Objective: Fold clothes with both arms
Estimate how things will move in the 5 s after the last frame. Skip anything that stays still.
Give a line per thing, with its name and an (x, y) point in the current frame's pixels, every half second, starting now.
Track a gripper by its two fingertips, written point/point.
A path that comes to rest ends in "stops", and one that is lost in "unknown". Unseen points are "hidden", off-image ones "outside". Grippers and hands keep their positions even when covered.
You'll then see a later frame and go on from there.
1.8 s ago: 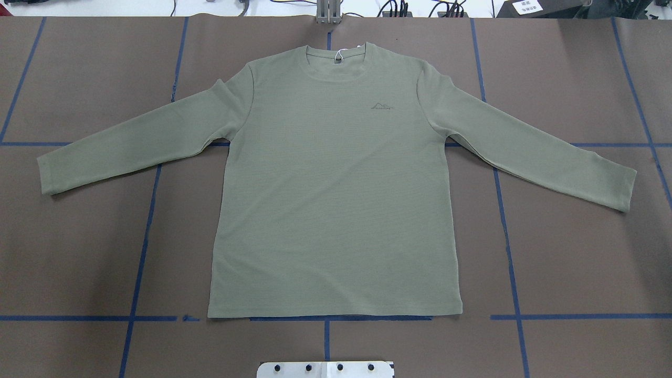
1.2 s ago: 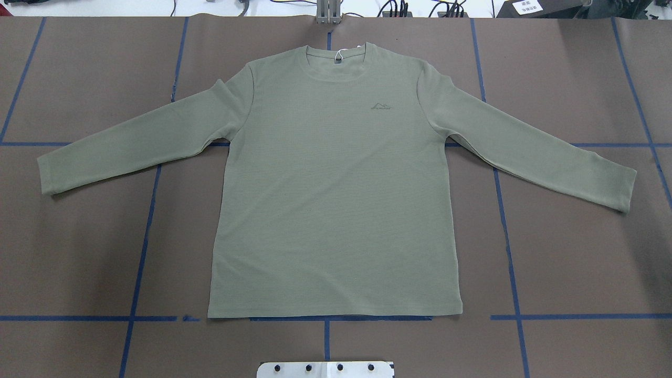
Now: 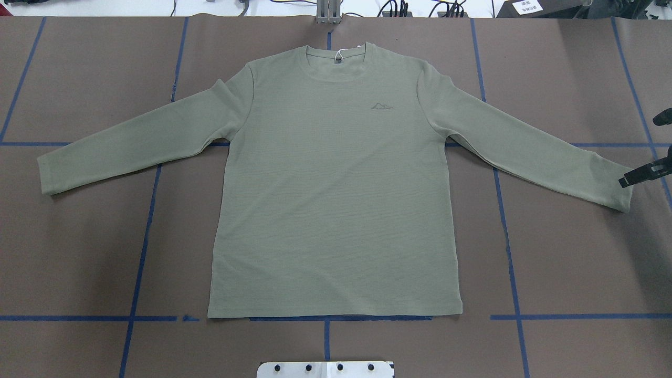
sage green long-sleeve shirt: (336, 176) (336, 176) (336, 176) (336, 176) (336, 176) (335, 176) (330, 176) (318, 178) (311, 179) stops
robot's right gripper: (623, 183)/(654, 174) (616, 192)/(647, 183) (616, 195)/(646, 185) (618, 196)/(639, 189) (618, 193)/(631, 189) (615, 183)/(616, 183) (583, 154)/(584, 153) (469, 124)/(470, 124) (341, 94)/(342, 94) (275, 133)/(276, 133) (261, 150)/(263, 149)

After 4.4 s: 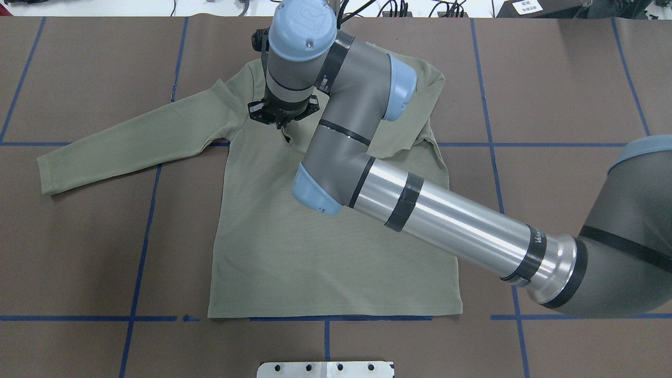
robot's left gripper: outside outside outside outside outside (4, 157)/(42, 152) (21, 175)/(59, 166) (20, 179)/(58, 171) (20, 181)/(58, 173) (24, 183)/(61, 175) (36, 181)/(58, 177)
robot's right gripper: (282, 123)/(283, 123) (266, 147)/(268, 147) (221, 171)/(237, 168) (208, 174)/(250, 170) (259, 166)/(302, 164) (373, 144)/(414, 142) (435, 137)/(475, 131) (442, 138)/(481, 132) stops

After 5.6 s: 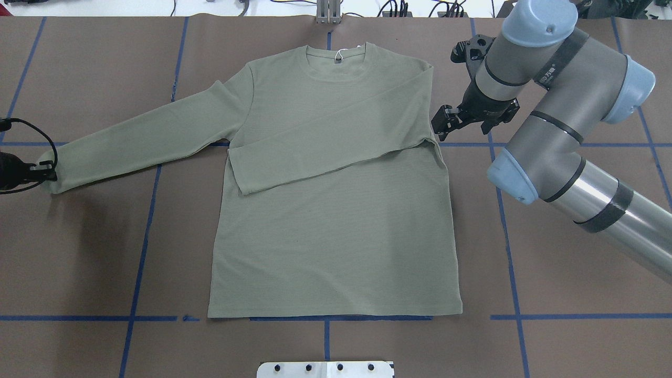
sage green long-sleeve shirt: (309, 181) (315, 181) (321, 182) (329, 184) (335, 187) stops
robot's left gripper: (55, 174)/(56, 174) (82, 150)/(83, 150) (145, 102)/(146, 102) (240, 84)/(241, 84) (357, 116)/(358, 115) (388, 137)/(388, 136) (434, 164)/(435, 163) (406, 172)/(429, 161) (391, 172)/(429, 154) (341, 155)/(379, 138) (274, 95)/(311, 83)
robot's right gripper: (444, 138)/(483, 132) (473, 149)/(513, 143) (508, 156)/(549, 151) (531, 158)/(572, 153) (534, 158)/(575, 153) (534, 158)/(575, 153) (533, 157)/(573, 152) (529, 157)/(570, 153) (528, 157)/(568, 153) (514, 160)/(555, 157) (507, 162)/(548, 160)

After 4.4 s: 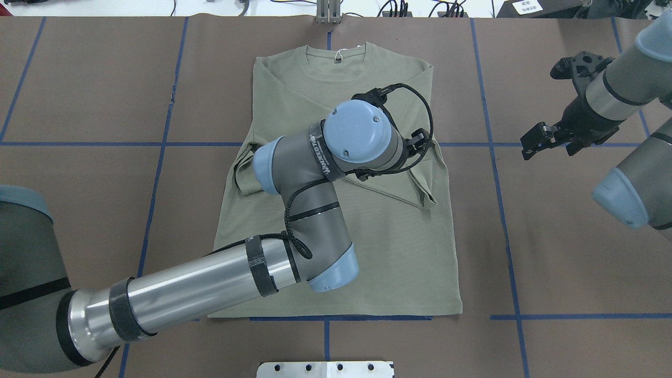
sage green long-sleeve shirt: (337, 189) (337, 189) (337, 189) (337, 189) (337, 189) (337, 189) (336, 188) (330, 182) (325, 177) (319, 171) (316, 168)
robot's left gripper: (355, 162)/(392, 144) (290, 108)/(327, 95) (238, 67)/(272, 57) (232, 61)/(262, 52) (239, 60)/(262, 54) (246, 61)/(265, 55) (256, 58)/(260, 57) (257, 57)/(257, 57) (234, 47)/(235, 46) (209, 44)/(209, 44) (197, 36)/(207, 35)

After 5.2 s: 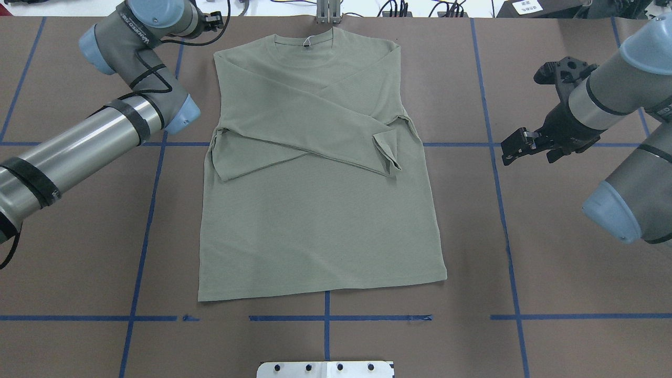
robot's left gripper: (189, 32)/(212, 29) (180, 56)/(214, 50) (151, 109)/(187, 102) (162, 162)/(201, 153) (164, 168)/(204, 158) (163, 167)/(203, 158) (163, 166)/(202, 157) (163, 166)/(203, 157) (164, 166)/(204, 157) (171, 176)/(210, 167) (201, 252)/(239, 239)
robot's right gripper: (505, 162)/(546, 159) (502, 167)/(544, 167) (473, 220)/(513, 220) (436, 275)/(476, 273) (425, 284)/(463, 281) (423, 276)/(460, 274) (419, 272)/(454, 270) (422, 272)/(450, 271) (432, 272)/(436, 272) (430, 270)/(432, 270) (426, 265)/(428, 265)

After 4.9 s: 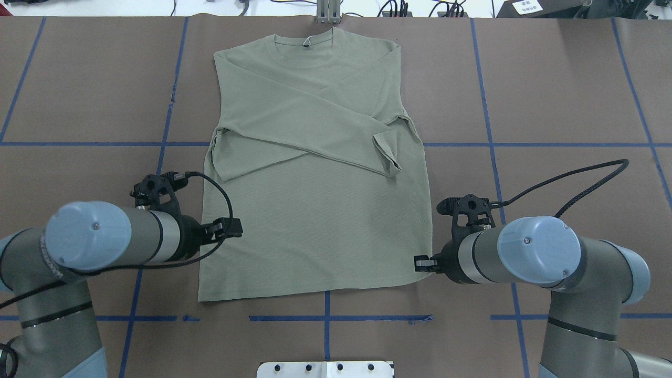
sage green long-sleeve shirt: (316, 168) (316, 168) (316, 168) (316, 168) (316, 168) (316, 168) (316, 168) (320, 184) (331, 218) (339, 238) (339, 240)
robot's left gripper: (199, 242)/(237, 229) (199, 292)/(238, 276) (191, 296)/(230, 280) (189, 296)/(225, 282) (201, 293)/(218, 285) (211, 289)/(216, 288) (208, 290)/(210, 289) (206, 301)/(208, 300) (215, 344)/(218, 344) (202, 359)/(204, 358) (211, 337)/(214, 336)
robot's right gripper: (426, 266)/(428, 266) (426, 261)/(428, 261) (426, 259)/(428, 259) (426, 259)/(428, 259) (426, 258)/(428, 258) (426, 258)/(428, 258) (430, 258)/(432, 258) (449, 272)/(451, 272) (470, 324)/(472, 324) (487, 352)/(488, 352) (478, 312)/(480, 312)

